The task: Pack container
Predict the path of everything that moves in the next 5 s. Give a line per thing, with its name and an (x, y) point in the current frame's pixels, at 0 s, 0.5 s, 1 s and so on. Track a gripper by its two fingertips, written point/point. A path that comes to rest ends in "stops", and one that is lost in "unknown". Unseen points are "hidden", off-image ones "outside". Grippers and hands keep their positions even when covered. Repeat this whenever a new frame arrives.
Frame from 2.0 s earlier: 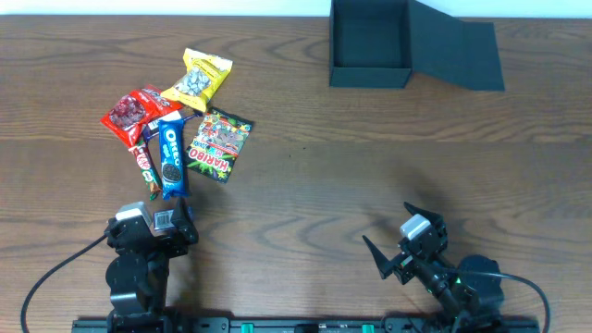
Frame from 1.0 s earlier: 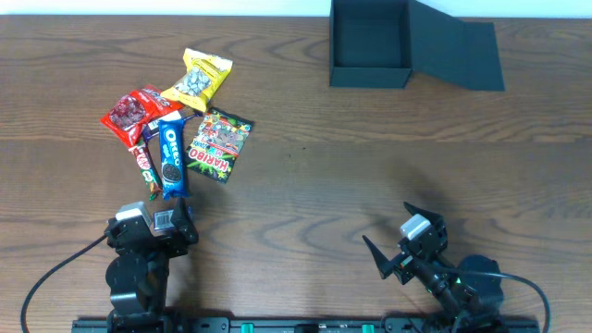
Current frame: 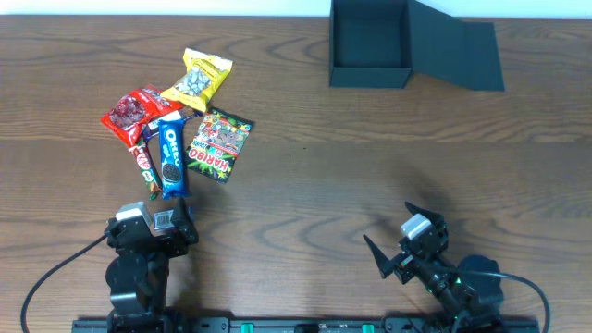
dark box with hinged lid: (413, 46) (413, 46) (413, 46) (413, 46) (413, 46) (413, 46) (413, 46) (413, 46) (413, 46) (410, 48) (386, 68)
robot's right gripper: (367, 237)/(405, 206) (370, 225)/(397, 221) (366, 226)/(386, 217) (364, 214)/(399, 203) (364, 183)/(406, 173) (349, 167)/(390, 153) (345, 113)/(381, 123) (336, 48)/(358, 79) (357, 50)/(368, 80) (371, 78)/(372, 81) (389, 119)/(389, 119)

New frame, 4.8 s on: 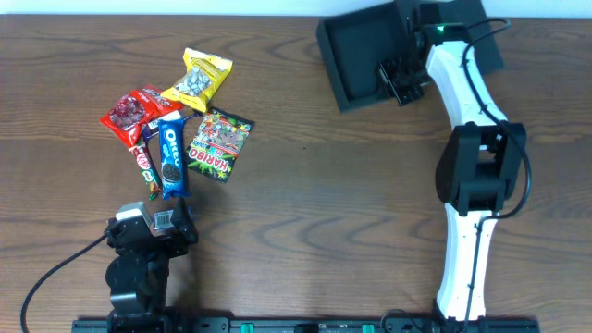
dark box with hinged lid: (407, 50) (354, 95) (323, 107) (312, 104) (301, 105) (307, 106) stops
robot's left gripper: (131, 211)/(174, 196) (131, 211)/(174, 196) (131, 211)/(174, 196) (131, 211)/(174, 196) (131, 211)/(174, 196) (131, 211)/(174, 196) (131, 211)/(174, 196) (131, 211)/(174, 196) (131, 211)/(174, 196) (162, 207)/(196, 196) (133, 217)/(179, 204)
robot's right gripper: (380, 98)/(380, 98) (392, 133)/(392, 133) (375, 136)/(375, 136) (358, 132)/(358, 132) (346, 141)/(346, 141) (351, 144)/(351, 144) (350, 145)/(362, 145) (337, 92)/(386, 90) (379, 56)/(443, 42) (379, 63)/(444, 47) (379, 59)/(443, 40)

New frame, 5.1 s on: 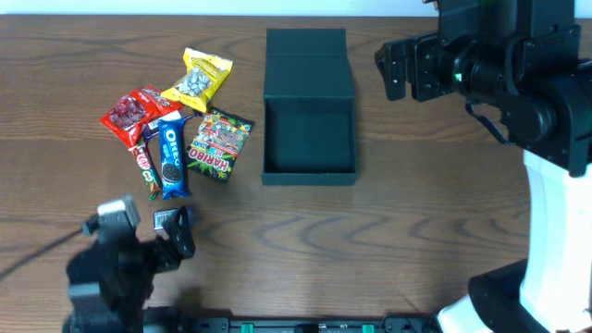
Haribo candy bag: (219, 144) (219, 144) (219, 144) (219, 144) (220, 143) (221, 143) (221, 145) (221, 146) (221, 147) (218, 134) (215, 117)
robot's left gripper: (128, 218)/(175, 202) (157, 165)/(197, 150) (197, 160)/(234, 148) (202, 146)/(238, 131) (207, 152)/(236, 136) (222, 146)/(226, 144) (208, 137)/(233, 124) (207, 129)/(236, 115) (216, 137)/(234, 130) (222, 139)/(223, 139) (223, 97)/(224, 97)
robot's right gripper: (379, 58)/(443, 39) (379, 58)/(443, 38) (380, 59)/(444, 38) (381, 59)/(445, 37) (381, 59)/(445, 37) (382, 58)/(446, 37) (382, 59)/(447, 37) (382, 56)/(446, 34) (382, 56)/(447, 34) (382, 56)/(447, 34) (391, 51)/(459, 29)

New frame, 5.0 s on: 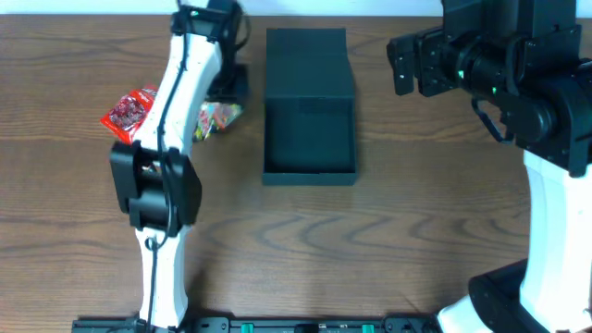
Haribo candy bag: (215, 117) (265, 136) (316, 155) (304, 154) (296, 151) (300, 148) stops
robot's left gripper: (223, 97)/(224, 97) (306, 121)/(306, 122) (314, 149)/(314, 150) (296, 149)/(295, 150) (289, 144)/(289, 145) (299, 113)/(282, 150) (288, 123)/(289, 123) (231, 78)/(232, 78) (207, 49)/(213, 50) (181, 59)/(220, 63) (175, 68)/(214, 69)
robot's right gripper: (391, 51)/(459, 29) (456, 46)/(539, 31) (484, 61)/(576, 42) (478, 55)/(570, 32) (476, 55)/(568, 30) (469, 54)/(558, 27) (474, 54)/(564, 27) (471, 58)/(559, 30) (470, 1)/outside outside outside

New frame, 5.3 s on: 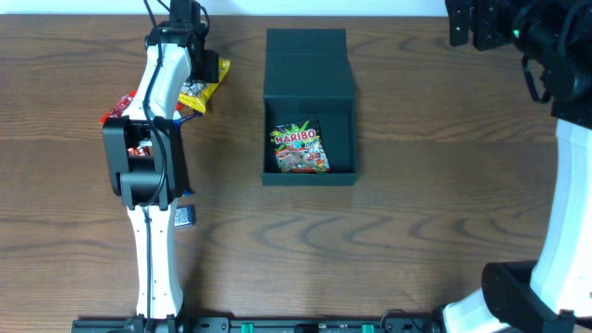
yellow candy bag: (198, 80) (206, 73) (232, 50) (307, 113) (322, 147) (330, 148) (329, 145) stops
robot's left gripper: (184, 73)/(206, 73) (192, 69)/(194, 69) (235, 39)/(236, 39) (316, 100)/(316, 100) (323, 131)/(323, 130) (328, 127)/(329, 127) (314, 129)/(354, 119) (264, 94)/(308, 87) (107, 105)/(154, 84) (118, 170)/(163, 162) (90, 127)/(138, 120)
robot's right gripper: outside outside outside (507, 38)/(569, 21) (498, 71)/(544, 40) (488, 82)/(526, 50) (488, 82)/(527, 49) (487, 82)/(526, 48) (446, 90)/(478, 69) (429, 99)/(462, 80) (430, 99)/(463, 77)

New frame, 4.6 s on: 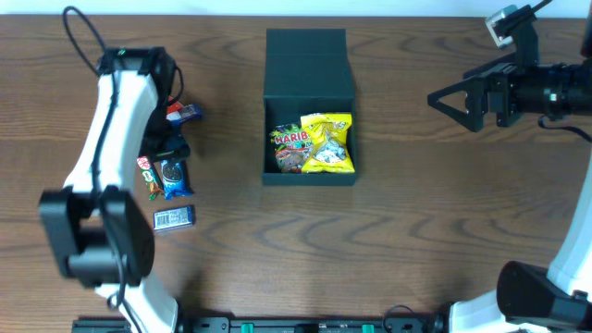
red candy bag: (140, 113) (140, 113) (139, 110) (136, 103) (143, 64) (243, 72) (303, 107) (297, 129) (297, 133) stops
robot's left gripper: (115, 173)/(162, 163) (94, 121)/(141, 118) (105, 105)/(147, 111) (127, 112)/(137, 113) (114, 63)/(116, 63) (248, 76)/(250, 75) (301, 123)/(302, 123) (291, 138)/(293, 137) (274, 138)/(307, 135) (303, 103)/(304, 103) (299, 133)/(300, 133)
robot's right gripper: (429, 99)/(462, 79) (430, 100)/(464, 78) (432, 102)/(467, 82) (432, 99)/(468, 83) (433, 94)/(469, 78) (478, 66)/(520, 58) (494, 65)/(537, 60) stops

